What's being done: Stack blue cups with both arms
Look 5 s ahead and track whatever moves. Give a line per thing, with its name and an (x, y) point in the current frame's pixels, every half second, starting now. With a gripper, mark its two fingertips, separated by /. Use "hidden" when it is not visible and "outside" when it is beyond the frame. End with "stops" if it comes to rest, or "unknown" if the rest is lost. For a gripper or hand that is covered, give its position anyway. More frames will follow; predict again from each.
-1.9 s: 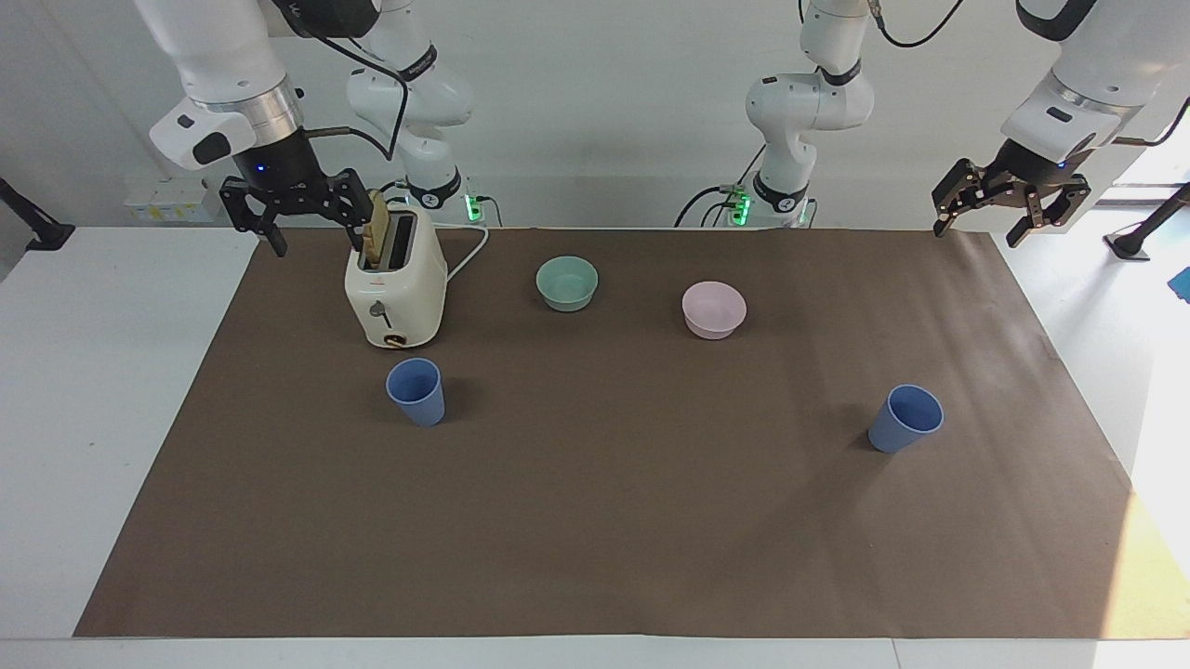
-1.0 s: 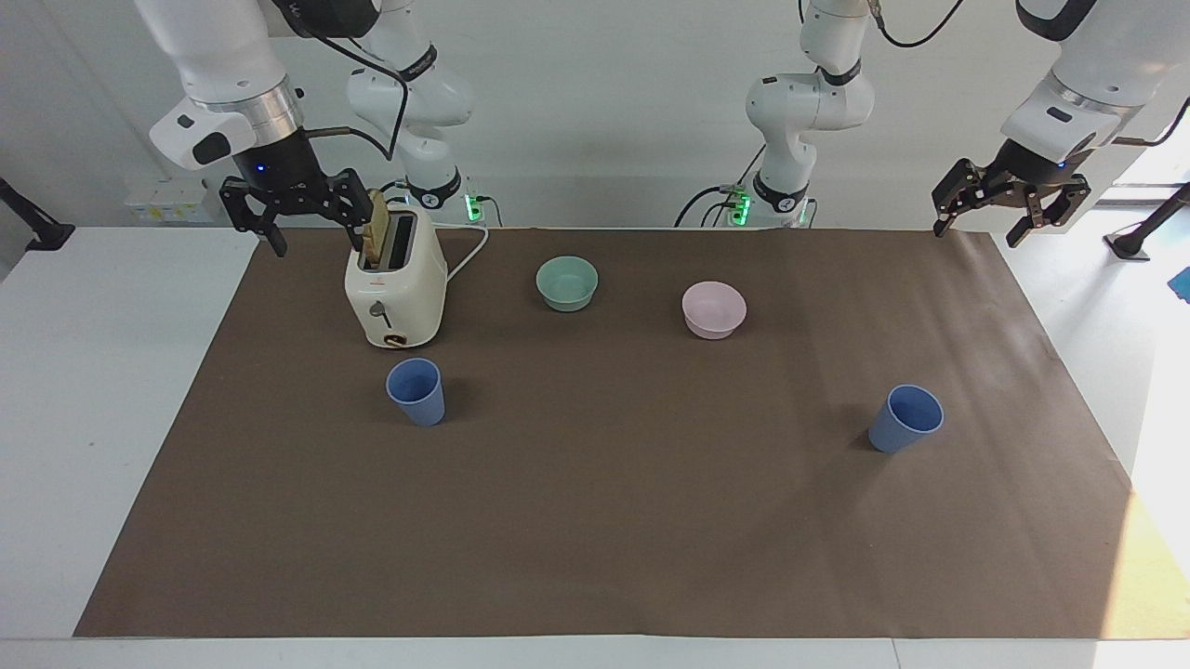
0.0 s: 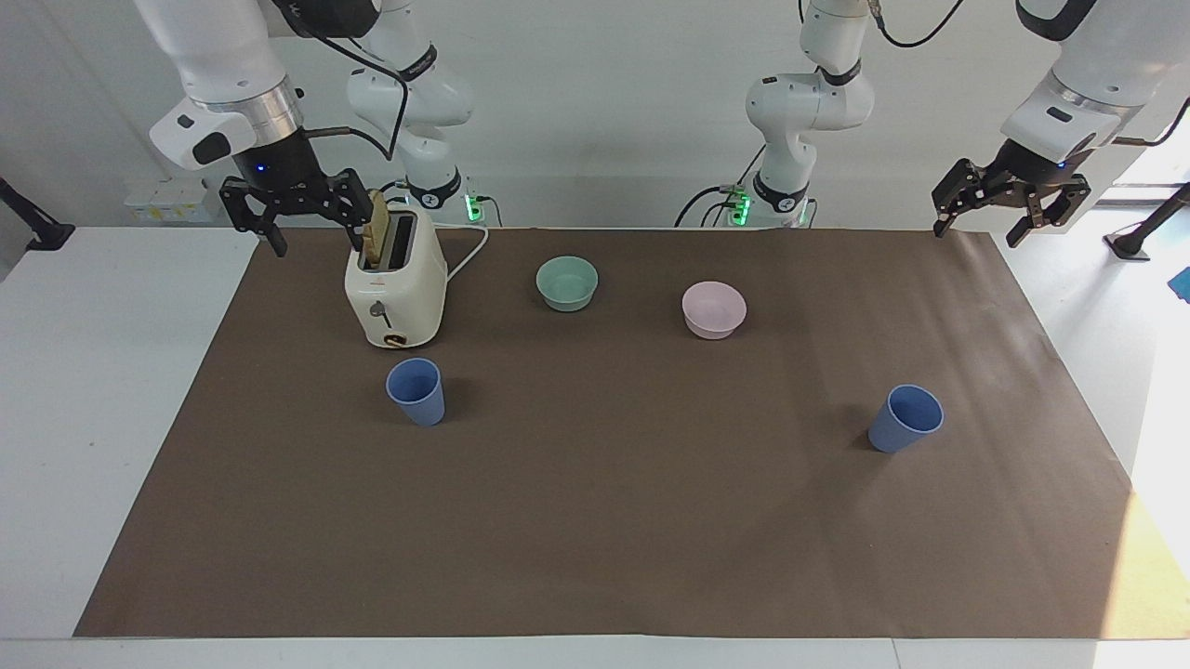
blue cup: (905, 418) (905, 418) (905, 418) (905, 418) (905, 418) (905, 418) (905, 418) (907, 418) (798, 406) (686, 384) (647, 375)
robot's left gripper: (942, 233)/(1011, 241) (942, 232)/(1010, 241) (944, 243)/(1014, 252) (953, 321)/(1020, 327) (953, 390)/(1017, 396) (925, 406)/(981, 412) (921, 422)/(945, 425) (934, 421)/(938, 421) (817, 412)/(820, 412) (698, 384)/(702, 385) (662, 377)/(672, 378)

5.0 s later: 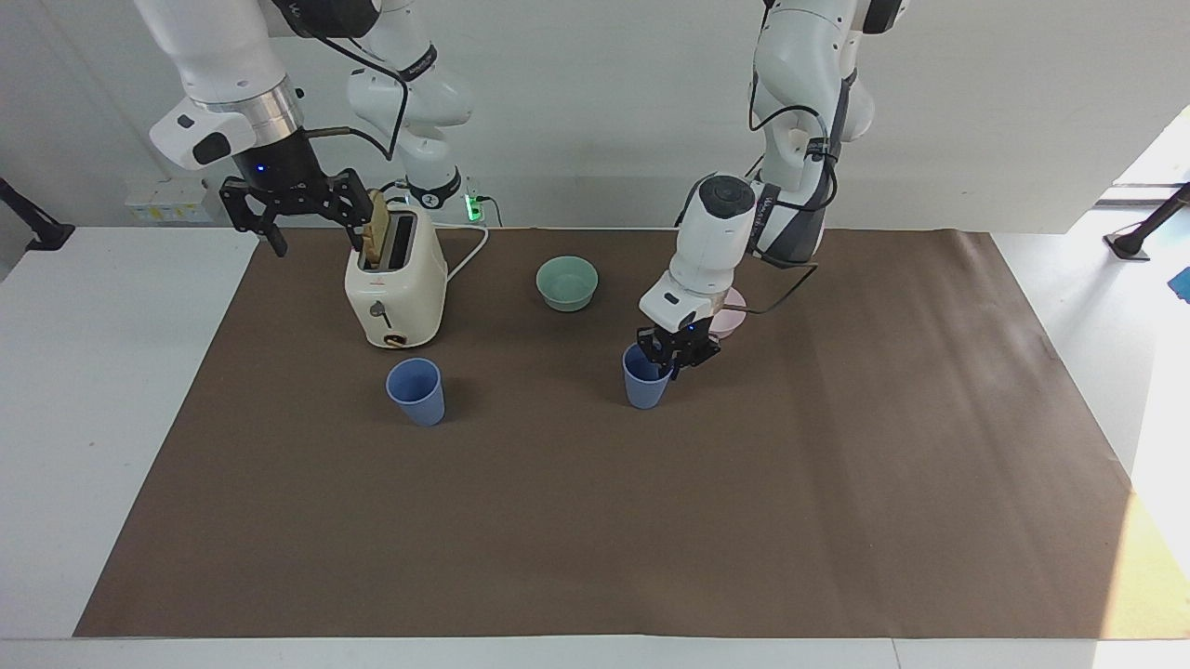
blue cup: (416, 390) (416, 390) (416, 390) (416, 390) (416, 390) (416, 390) (421, 388) (434, 371) (516, 330) (604, 294) (642, 315)
robot's left gripper: (663, 377)/(672, 378) (681, 369)/(733, 371) (819, 308)/(881, 314) (930, 269)/(995, 276) (943, 263)/(1009, 268) stops
robot's right gripper: (286, 252)/(357, 247) (286, 252)/(357, 247) (285, 252)/(356, 247) (304, 290)/(369, 286) (348, 362)/(404, 357) (367, 383)/(420, 377) (391, 387)/(405, 385) (410, 369)/(412, 369) (487, 321)/(490, 321) (576, 285)/(579, 285) (620, 304)/(623, 304)

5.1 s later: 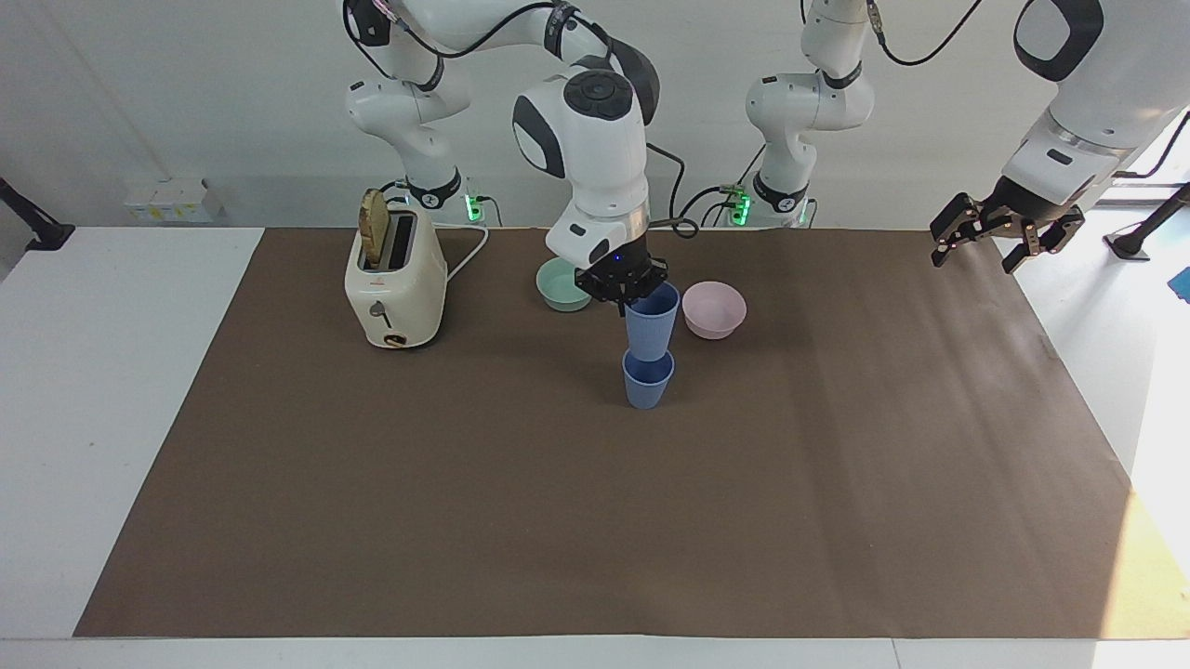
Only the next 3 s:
blue cup: (651, 320) (654, 335) (649, 350) (647, 367) stops
robot's right gripper: (623, 313)/(626, 313) (628, 329)/(631, 328) (623, 343)/(626, 343) (605, 350)/(635, 348) (527, 318)/(588, 318) (379, 264)/(448, 265) (312, 267)/(382, 267)

